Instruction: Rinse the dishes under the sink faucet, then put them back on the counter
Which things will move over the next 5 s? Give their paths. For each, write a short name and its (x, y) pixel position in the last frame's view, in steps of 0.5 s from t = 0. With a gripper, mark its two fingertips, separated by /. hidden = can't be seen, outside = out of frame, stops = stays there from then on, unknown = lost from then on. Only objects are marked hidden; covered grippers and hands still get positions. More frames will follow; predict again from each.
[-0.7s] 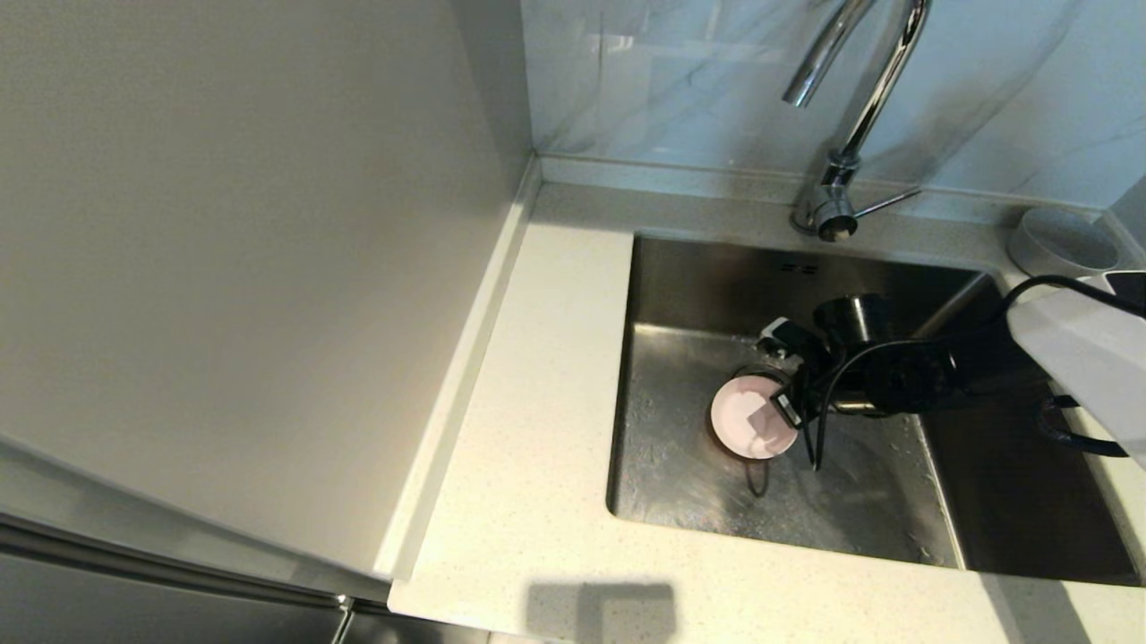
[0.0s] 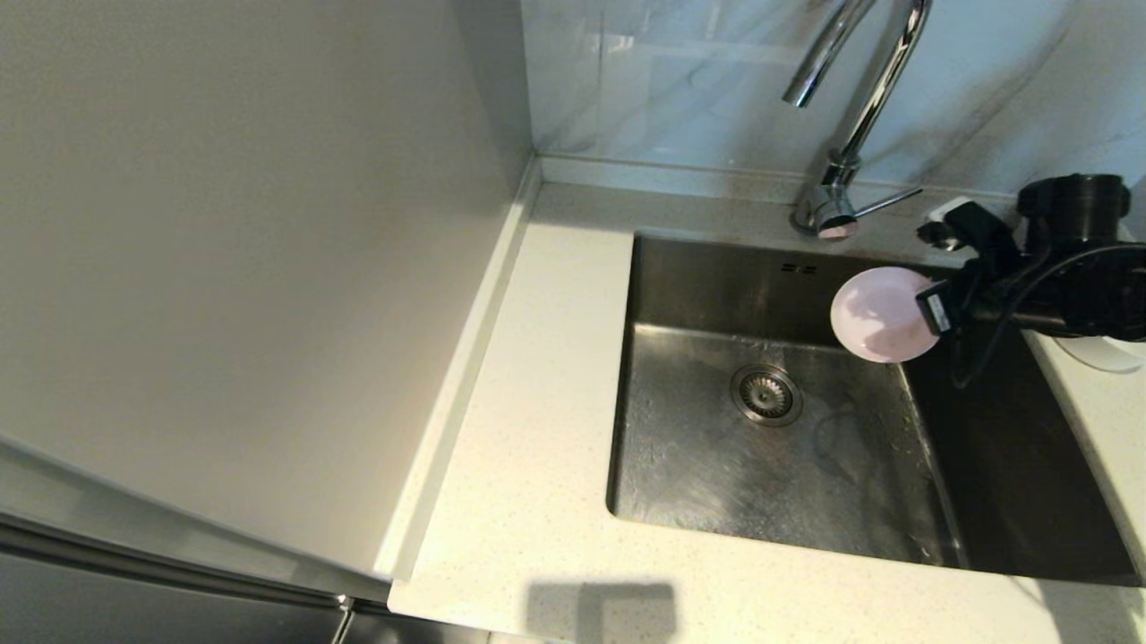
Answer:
pink bowl: (885, 315) hidden hidden hidden (1144, 440) (1139, 424) stops
robot's right gripper: (925, 293)/(927, 292) outside outside outside outside outside outside outside outside outside outside

